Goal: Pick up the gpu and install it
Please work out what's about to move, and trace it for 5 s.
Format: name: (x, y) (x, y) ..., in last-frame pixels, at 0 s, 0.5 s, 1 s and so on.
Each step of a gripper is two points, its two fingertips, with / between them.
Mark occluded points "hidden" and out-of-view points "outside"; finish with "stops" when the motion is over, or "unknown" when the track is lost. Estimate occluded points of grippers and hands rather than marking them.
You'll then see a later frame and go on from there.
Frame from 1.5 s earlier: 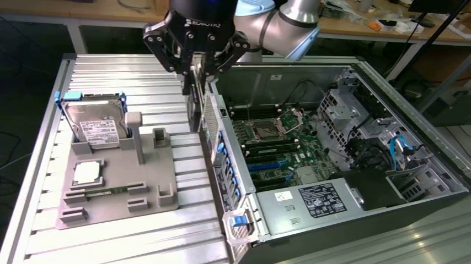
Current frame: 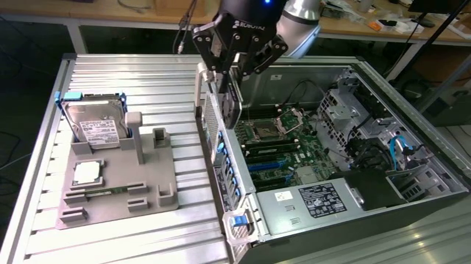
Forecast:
graphics card: (229, 96) (240, 96) (253, 95) (266, 95) (278, 94) (290, 94) (301, 93) (309, 93) (317, 93) stops
gripper: (231, 90)/(221, 90) (241, 89)/(231, 89) (257, 89)/(247, 89) (269, 89)/(260, 88) (281, 89)/(272, 89) (293, 90)/(285, 89) (306, 92)/(297, 91) (313, 92)/(305, 92) (321, 92)/(313, 92) stops

